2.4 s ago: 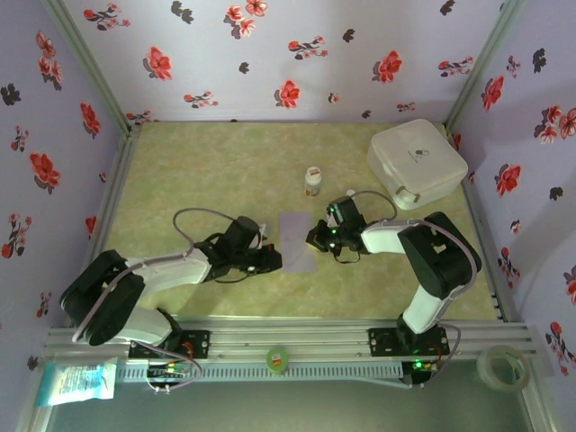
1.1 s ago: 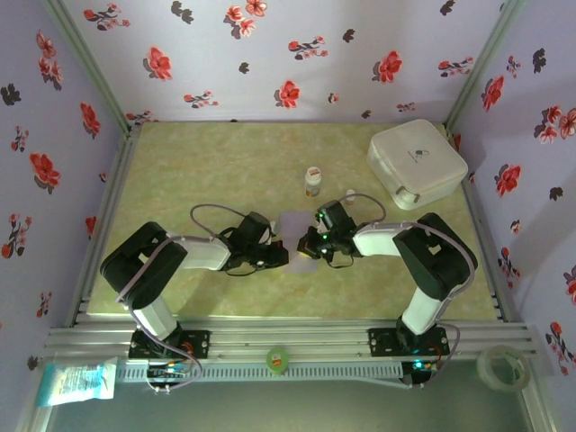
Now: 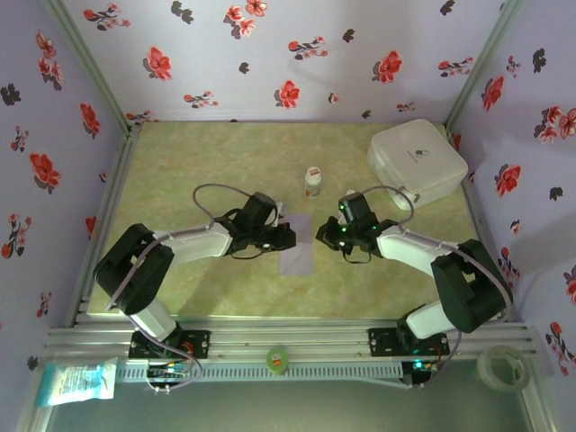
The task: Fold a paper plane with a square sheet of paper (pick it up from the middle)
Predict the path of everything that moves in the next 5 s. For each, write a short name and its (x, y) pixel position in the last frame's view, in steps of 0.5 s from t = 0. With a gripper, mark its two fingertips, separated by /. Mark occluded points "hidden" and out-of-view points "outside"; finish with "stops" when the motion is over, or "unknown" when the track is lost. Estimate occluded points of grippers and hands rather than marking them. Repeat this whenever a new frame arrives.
purple paper sheet: (296, 244) (296, 244) (296, 244) (296, 243) (296, 242) (296, 242) (295, 244) (299, 238) (304, 231) (300, 231) (284, 236)
robot's left gripper: (295, 242)/(296, 242) (289, 249)/(289, 249) (288, 251)/(288, 251) (289, 251)/(289, 251) (289, 251)/(289, 251) (289, 251)/(289, 251) (285, 250)/(290, 249) (255, 226)/(265, 225) (217, 227)/(243, 219) (193, 235)/(215, 222) (199, 241)/(222, 227)
robot's right gripper: (318, 237)/(319, 238) (309, 253)/(315, 257) (308, 264)/(314, 268) (301, 258)/(310, 263) (301, 244)/(310, 250) (303, 239)/(308, 243) (305, 242)/(306, 242) (314, 222)/(314, 222) (320, 221)/(320, 221) (292, 236)/(292, 236) (264, 241)/(269, 240)

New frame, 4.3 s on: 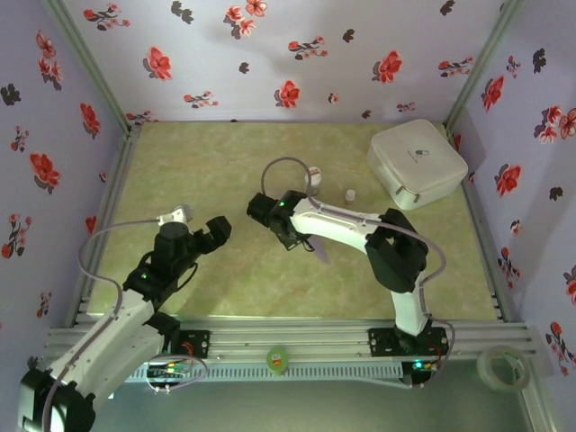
purple paper sheet: (306, 229) (290, 234) (281, 238) stops
robot's left gripper: (200, 232)/(224, 220) (195, 238)/(215, 225) (210, 239)/(230, 229) (243, 239)/(255, 234) (252, 243)/(263, 238) (256, 242)/(267, 237) (259, 244)/(270, 238) (266, 244)/(272, 240) (267, 244)/(271, 241) (269, 242)/(270, 242) (269, 237)/(269, 237)
robot's right gripper: (304, 232)/(304, 232) (272, 237)/(274, 236) (274, 226)/(283, 226) (295, 230)/(298, 231) (293, 238)/(294, 238) (297, 246)/(298, 246) (296, 245)/(297, 246) (297, 245)/(298, 246) (297, 245)/(298, 246) stops

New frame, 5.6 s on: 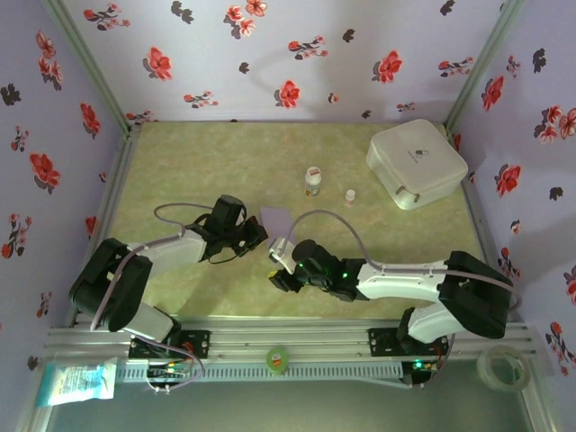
robot's left gripper: (268, 237)/(268, 237) (268, 237)/(268, 237) (268, 237)/(268, 237) (268, 237)/(268, 237) (269, 236)/(269, 236) (269, 236)/(269, 236) (269, 236)/(269, 236) (264, 239)/(270, 234) (252, 223)/(259, 217) (274, 205)/(279, 202) (280, 230)/(284, 229)
robot's right gripper: (272, 272)/(281, 260) (270, 267)/(278, 253) (271, 266)/(278, 253) (272, 263)/(278, 254) (273, 261)/(277, 255) (274, 260)/(278, 256) (274, 258)/(276, 256) (277, 257)/(277, 256) (277, 257)/(277, 257) (275, 260)/(275, 260) (275, 263)/(275, 263)

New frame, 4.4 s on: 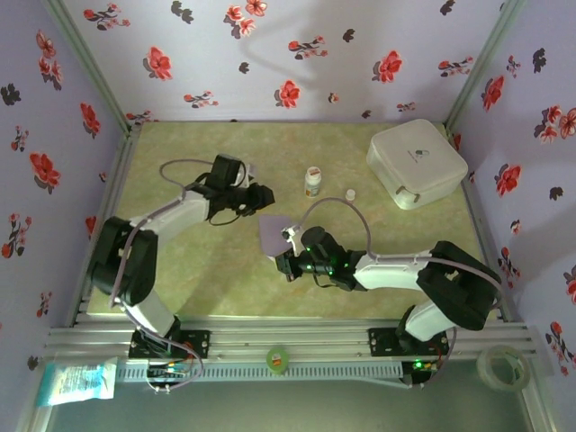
robot's left gripper: (269, 205)/(275, 201) (281, 226)/(285, 225) (280, 231)/(283, 230) stops
robot's right gripper: (276, 259)/(276, 259) (275, 262)/(275, 262) (279, 258)/(279, 258) (285, 252)/(285, 252) (286, 250)/(286, 250) stops

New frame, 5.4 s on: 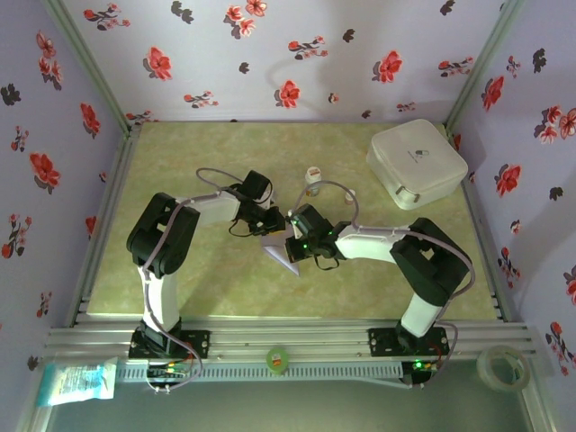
robot's left gripper: (280, 231)/(284, 230) (280, 231)/(284, 230) (280, 229)/(285, 228) (270, 218)/(271, 217) (276, 238)/(276, 237) (278, 243)/(279, 243) (279, 243)/(279, 243) (276, 250)/(276, 250) stops
robot's right gripper: (291, 249)/(291, 249) (291, 250)/(291, 250) (291, 250)/(291, 250) (289, 248)/(289, 248) (289, 247)/(289, 247) (289, 246)/(289, 246) (289, 246)/(289, 246) (289, 246)/(289, 246) (287, 246)/(292, 245) (284, 250)/(284, 250) (278, 261)/(278, 261)

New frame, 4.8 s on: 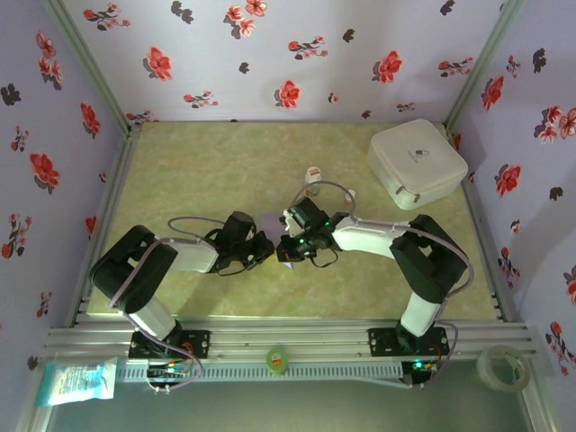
robot's left gripper: (275, 251)/(275, 251) (275, 251)/(275, 251) (275, 251)/(275, 251) (274, 250)/(274, 250) (275, 250)/(275, 250) (275, 250)/(275, 250) (274, 249)/(274, 249) (274, 249)/(274, 249) (279, 237)/(279, 237) (281, 250)/(281, 250) (280, 247)/(280, 247)
robot's right gripper: (279, 259)/(279, 259) (281, 264)/(281, 264) (282, 264)/(283, 264) (283, 265)/(283, 265) (287, 269)/(287, 269) (290, 266)/(291, 266) (280, 260)/(280, 260) (286, 264)/(286, 264) stops

